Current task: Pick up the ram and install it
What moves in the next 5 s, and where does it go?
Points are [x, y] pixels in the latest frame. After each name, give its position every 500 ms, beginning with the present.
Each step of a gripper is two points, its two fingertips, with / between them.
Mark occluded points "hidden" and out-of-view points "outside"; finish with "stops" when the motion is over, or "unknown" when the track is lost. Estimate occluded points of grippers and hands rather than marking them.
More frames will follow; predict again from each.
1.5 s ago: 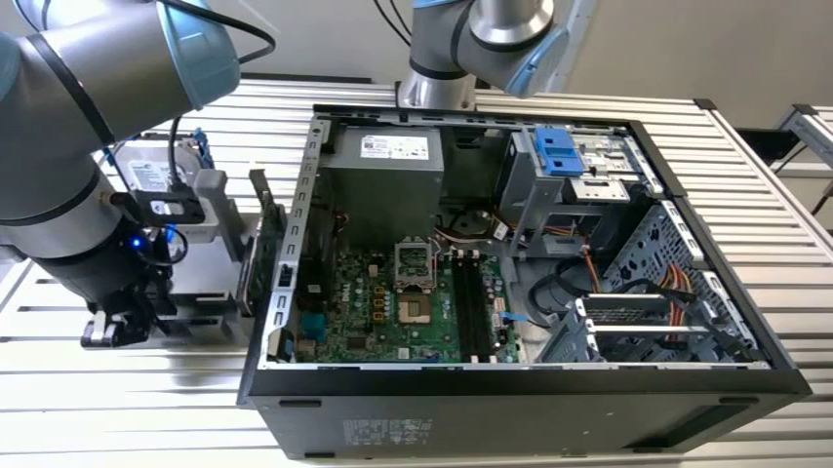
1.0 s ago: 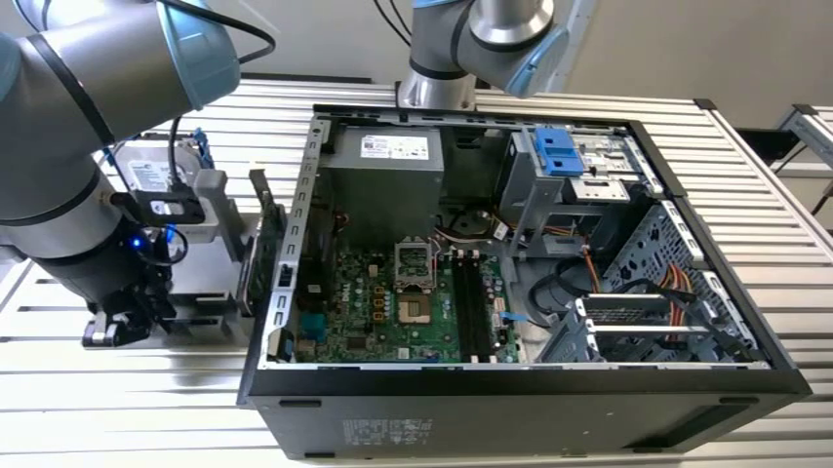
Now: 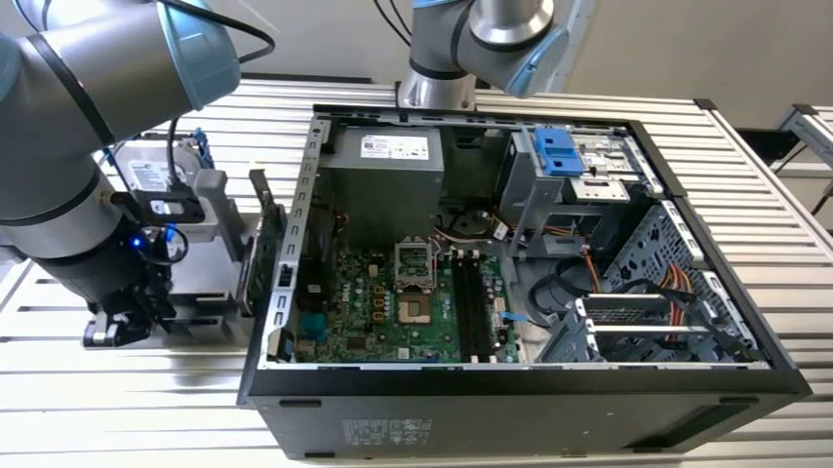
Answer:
gripper: [172, 286]/[147, 357] [166, 320]/[163, 328] [165, 324]/[165, 324] [165, 324]/[165, 324] [165, 324]/[165, 324] [164, 323]/[164, 323] [163, 321]/[163, 321] [162, 320]/[162, 320] [160, 319]/[160, 319] stops

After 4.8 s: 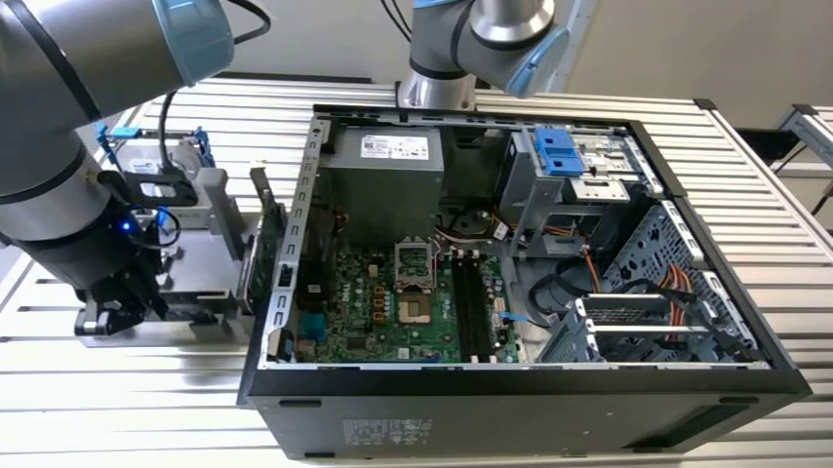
RAM stick: [147, 313] [145, 311] [143, 309] [142, 307] [140, 305] [138, 303] [136, 301] stops
gripper: [158, 315]/[158, 315] [156, 313]/[156, 313] [154, 311]/[154, 311] [152, 308]/[152, 308] [151, 306]/[151, 306] [149, 304]/[149, 304] [148, 302]/[148, 302] stops

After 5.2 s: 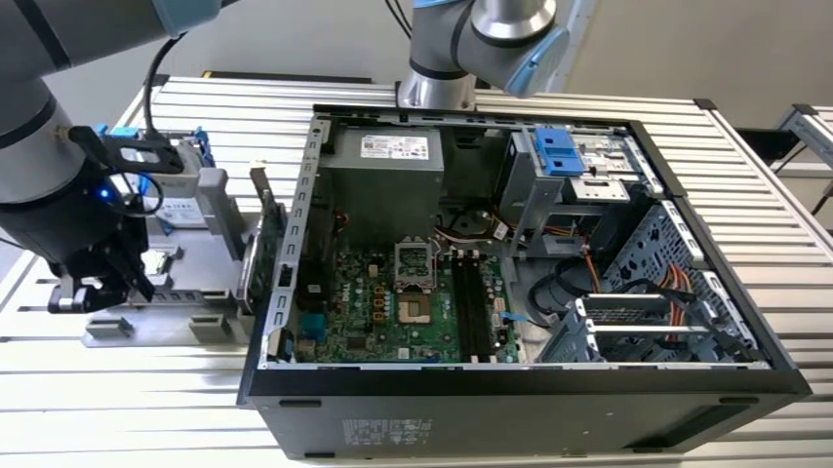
RAM stick: [133, 296] [132, 295] [130, 293] [129, 292] [128, 290] [126, 288] [125, 286] [123, 284] [121, 282] stops
gripper: [144, 297]/[144, 297] [143, 296]/[143, 296] [141, 294]/[141, 294] [140, 292]/[140, 292] [139, 291]/[139, 291] [137, 289]/[137, 289] [136, 287]/[136, 287] [135, 285]/[135, 285] [133, 283]/[133, 283] stops

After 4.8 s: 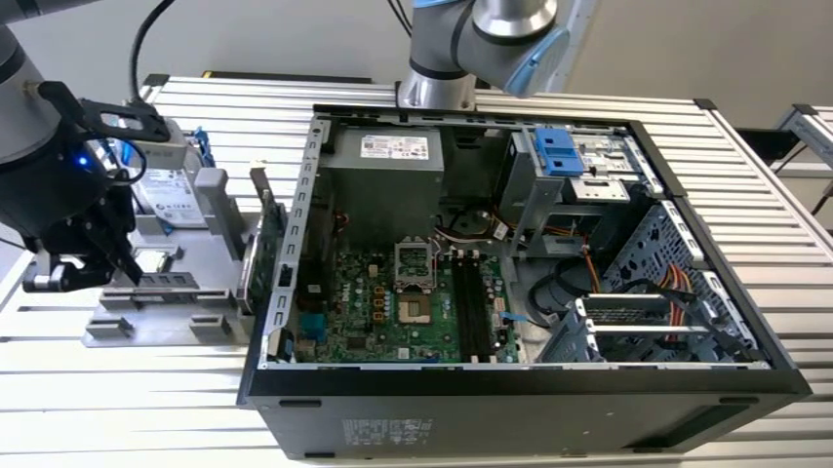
RAM stick: [118, 278] [117, 276] [115, 274] [113, 271] [111, 269] [110, 266] [108, 264] [107, 261] [105, 259] stops
gripper: [130, 280]/[130, 280] [129, 278]/[129, 278] [127, 275]/[127, 275] [125, 273]/[125, 273] [123, 270]/[123, 270] [121, 268]/[121, 268] [119, 265]/[119, 265] [117, 263]/[117, 263] [115, 260]/[115, 260] [113, 257]/[113, 257] [111, 254]/[111, 254]

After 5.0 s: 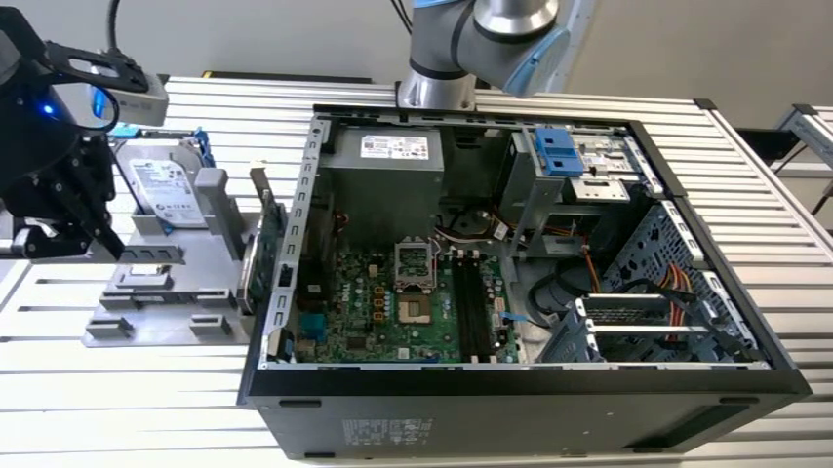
RAM stick: [102, 254] [101, 251] [99, 248] [97, 245] [95, 243] [93, 241] [90, 237] [89, 235] [86, 232] [84, 228] [82, 225]
gripper: [111, 254]/[111, 254] [108, 251]/[108, 251] [106, 249]/[106, 249] [104, 246]/[104, 246] [102, 243]/[102, 243] [100, 240]/[100, 240] [98, 237]/[98, 237] [96, 235]/[96, 235] [94, 232]/[94, 232] [91, 228]/[91, 228] [89, 224]/[89, 224]

